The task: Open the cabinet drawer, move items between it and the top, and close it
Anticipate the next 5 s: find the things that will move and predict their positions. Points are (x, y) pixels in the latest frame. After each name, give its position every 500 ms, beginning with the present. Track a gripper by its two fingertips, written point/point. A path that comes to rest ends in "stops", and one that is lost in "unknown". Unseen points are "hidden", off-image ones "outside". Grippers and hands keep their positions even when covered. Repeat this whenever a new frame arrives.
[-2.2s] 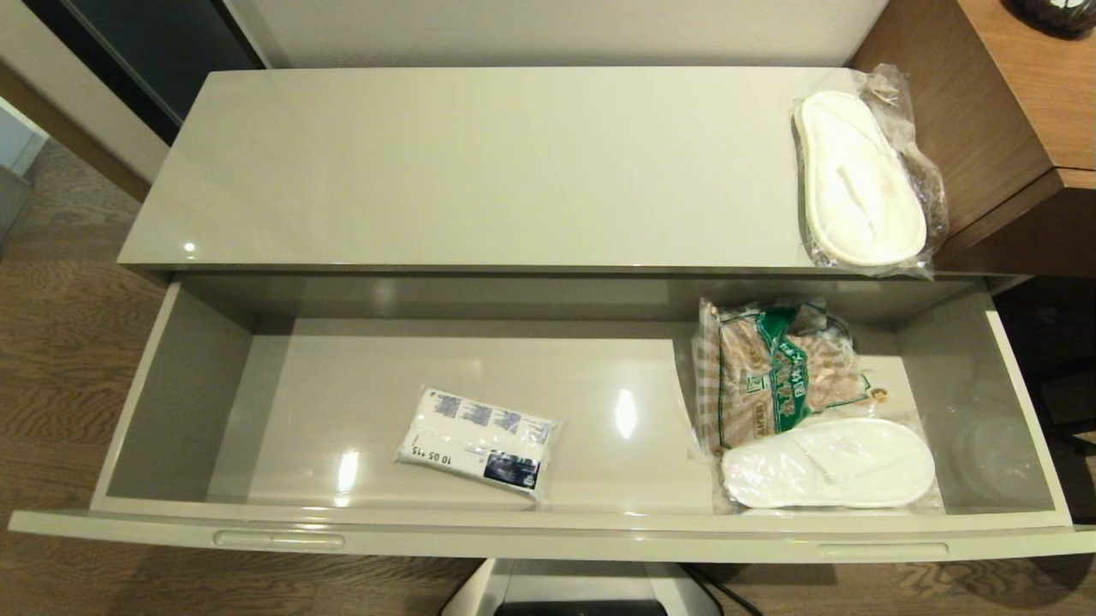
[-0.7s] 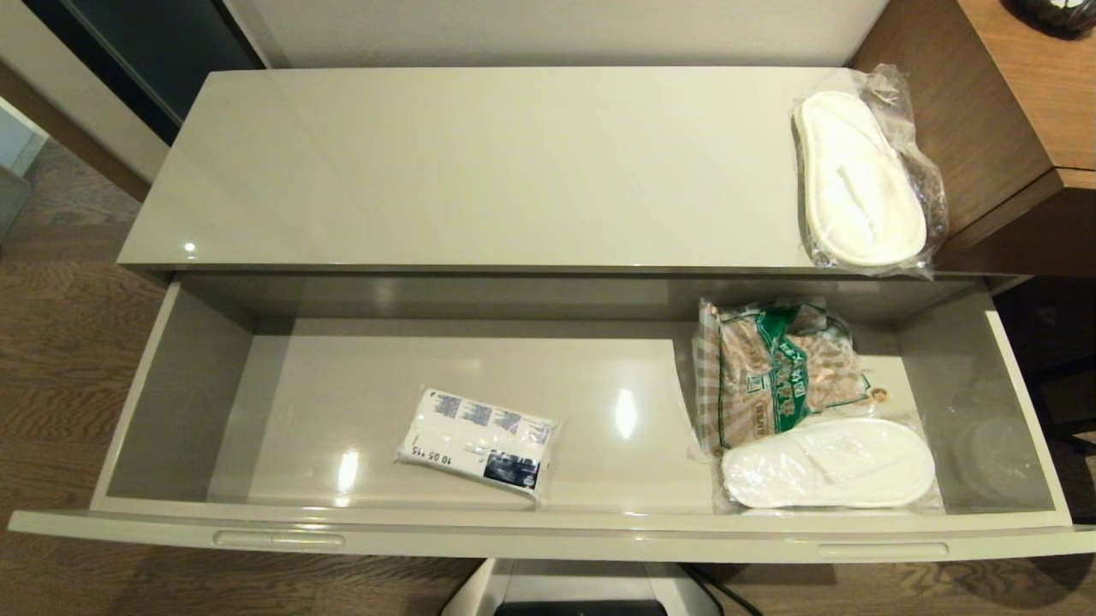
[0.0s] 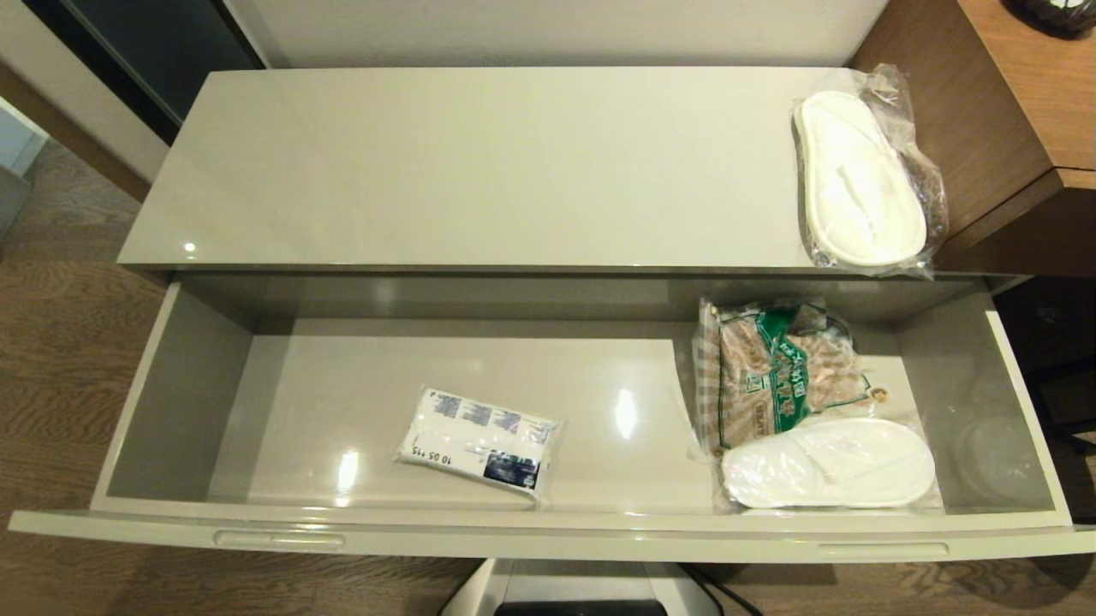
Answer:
robot's right gripper: outside outside outside outside outside outside outside (1067, 536)/(1070, 537) (929, 510)/(931, 511) (944, 446)/(946, 447) (995, 361)/(998, 362)

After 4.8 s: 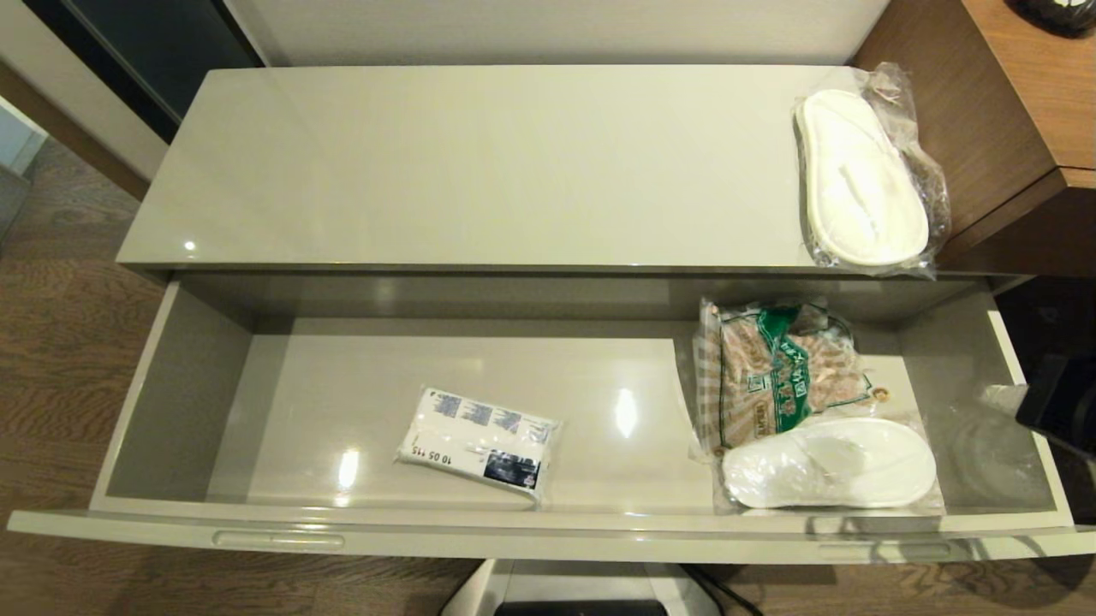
white slippers in clear plastic bag: (865, 178) (865, 178) (865, 178) (865, 174) (862, 170) (864, 171) (864, 175) (871, 174) (869, 203) (899, 296) (897, 388)
robot's right gripper: (993, 395)/(996, 396) (940, 251)/(942, 252) (888, 227)/(937, 234) (882, 220)/(969, 225) (850, 244)/(939, 251) (851, 255)/(913, 260) (853, 261)/(898, 268) (872, 263)/(874, 263) (883, 254)/(885, 255) (954, 326)/(957, 326) (1053, 450)/(1056, 449)

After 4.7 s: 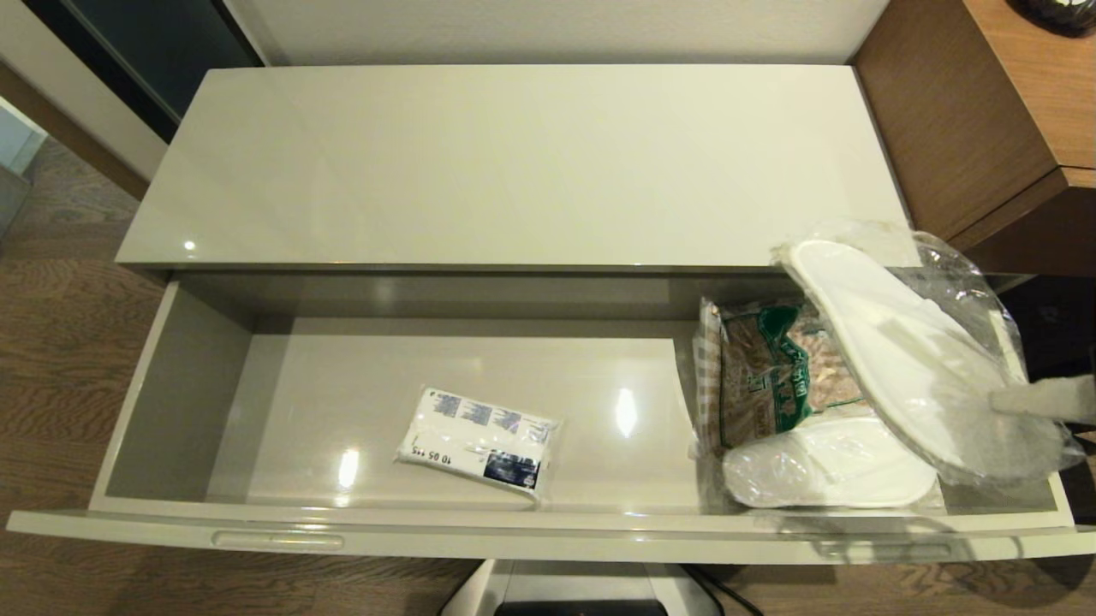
white slippers in clear plastic bag: (925, 354) (872, 417) (852, 429) (847, 415) (843, 401) stops
robot's right gripper: (996, 394)/(999, 395) (1054, 456)/(1056, 456) (899, 387)/(901, 388) (859, 417)/(861, 418) (947, 430)/(950, 430) (1047, 424)/(1050, 425) outside outside outside outside (1053, 522)/(1089, 580)

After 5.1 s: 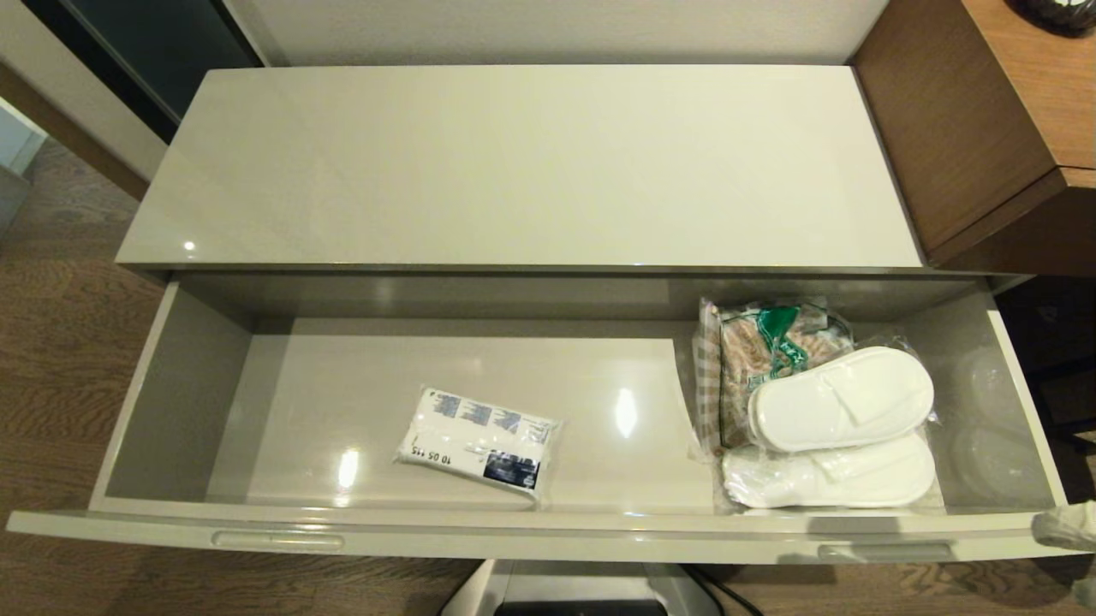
robot's right gripper: (1035, 523)/(1074, 584) (934, 500)/(986, 562) (878, 498)/(936, 556) (863, 489)/(928, 549) (847, 447)/(936, 509) (858, 434)/(956, 496) (895, 400)/(986, 458) (915, 404)/(1005, 462) (917, 398)/(1003, 454) (905, 395)/(985, 452) (880, 392)/(952, 449)

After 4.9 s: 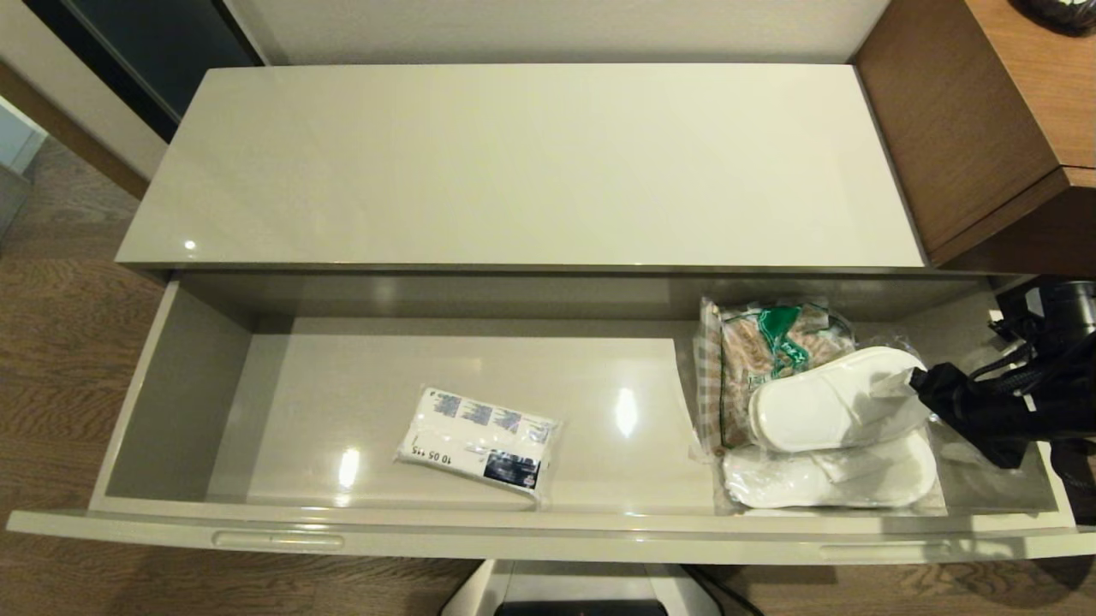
white slippers in clear plastic bag: (843, 399) (842, 403) (841, 407) (841, 409) (841, 412) (841, 415) (843, 420) (848, 422) (856, 427) (863, 434) (863, 435)
robot's right gripper: (884, 392)/(957, 449) (869, 397)/(937, 455) (866, 405)/(933, 463) (865, 406)/(933, 464) (861, 411)/(929, 469) (852, 423)/(918, 479) (863, 437)/(905, 472) (895, 449)/(897, 451) (919, 437)/(921, 439) (956, 406)/(958, 408) (1057, 359)/(1059, 361)

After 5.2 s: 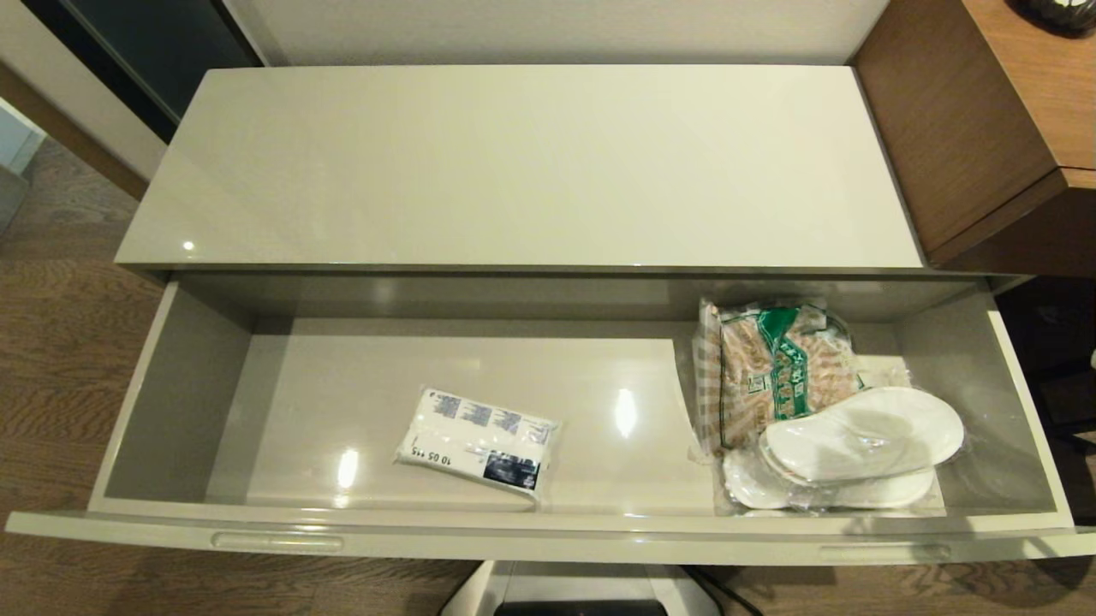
white slippers in clear plastic bag: (863, 435) (863, 435) (863, 435) (863, 435) (849, 448) (848, 458) (849, 459) stops
robot's right gripper: outside (1057, 427)/(1060, 429) (911, 398)/(945, 430) (884, 373)/(932, 419) (847, 388)/(908, 433) (832, 415)/(897, 459) (829, 421)/(894, 466) (833, 417)/(899, 462) (841, 413)/(906, 460) (856, 422)/(895, 450) (862, 421)/(896, 445)

